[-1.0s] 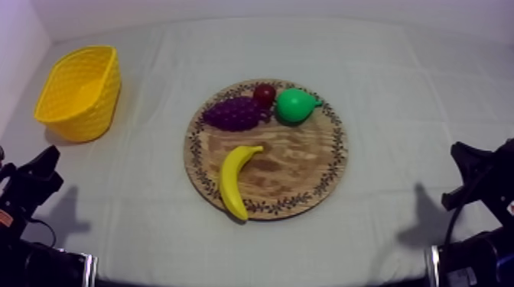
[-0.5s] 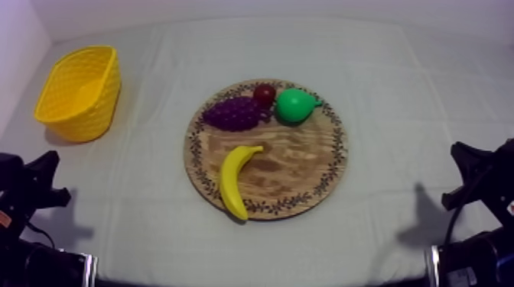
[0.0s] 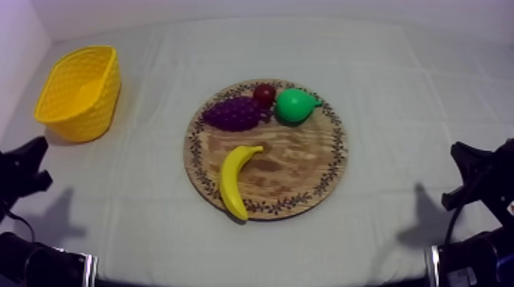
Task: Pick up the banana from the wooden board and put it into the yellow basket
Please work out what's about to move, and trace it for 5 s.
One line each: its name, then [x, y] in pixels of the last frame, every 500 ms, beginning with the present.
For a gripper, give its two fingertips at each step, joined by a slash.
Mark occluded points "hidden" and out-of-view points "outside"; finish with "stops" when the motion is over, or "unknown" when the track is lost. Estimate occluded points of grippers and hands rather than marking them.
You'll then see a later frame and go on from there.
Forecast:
yellow banana: [233, 178] [233, 178] [233, 178] [233, 178] [233, 178] [233, 178] [233, 178] [233, 178] [233, 178] [232, 177] [242, 171]
robot's left gripper: [47, 144]/[47, 144] [45, 66]/[45, 66] [142, 78]/[142, 77] [174, 153]/[175, 153] [172, 157]/[196, 156] [165, 161]/[204, 161] [172, 167]/[210, 168] [190, 174]/[227, 179] [210, 172]/[246, 178] [209, 181]/[240, 185] [220, 183]/[239, 189]

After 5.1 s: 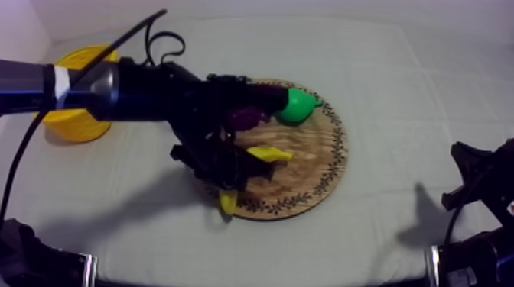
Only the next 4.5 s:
yellow banana: [244, 170] [216, 74] [102, 30] [72, 67] [80, 93] [84, 98] stops
robot's left gripper: [223, 178]/[242, 184] [194, 94]/[215, 95] [84, 42]/[101, 36] [53, 86]/[67, 80] [66, 104]/[81, 98] [71, 102]/[87, 98] [96, 63]/[96, 63] [50, 59]/[50, 59] [41, 141]/[41, 141] [54, 152]/[54, 152]

